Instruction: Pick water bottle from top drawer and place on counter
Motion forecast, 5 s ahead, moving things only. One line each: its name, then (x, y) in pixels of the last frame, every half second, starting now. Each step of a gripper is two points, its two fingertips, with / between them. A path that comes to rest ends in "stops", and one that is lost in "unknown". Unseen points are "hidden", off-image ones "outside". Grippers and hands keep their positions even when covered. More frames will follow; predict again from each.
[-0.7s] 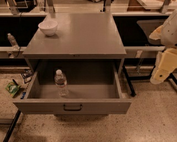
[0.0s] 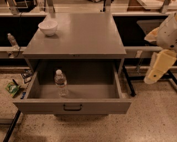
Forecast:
clear water bottle: (61, 83) (61, 83) (61, 83) (61, 83) (61, 83) (61, 83) (61, 83) (61, 83) (61, 82) (62, 80) (69, 76)
robot gripper: (147, 82)/(145, 39) (123, 83)/(123, 45) (98, 85)/(101, 50) (81, 86)/(86, 55) (77, 86)/(83, 55) (69, 88)/(76, 60) (64, 89)/(72, 63) (60, 87)/(66, 66) (57, 84)/(62, 69) (57, 81)/(62, 71) (64, 77)/(69, 67)

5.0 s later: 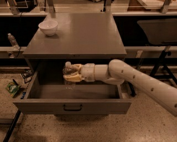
clear water bottle: (69, 76) (77, 67) (80, 63) (83, 49) (88, 35) (92, 23) (92, 18) (93, 21) (94, 22) stops
robot gripper: (64, 77)/(69, 67) (71, 67)/(77, 56) (74, 63)/(80, 52) (77, 48)/(85, 38) (81, 34)/(90, 25) (86, 21)/(95, 13) (87, 16)/(95, 9) (88, 18)/(96, 12) (89, 20)/(97, 14) (89, 22)/(98, 15) (86, 24)/(100, 14)

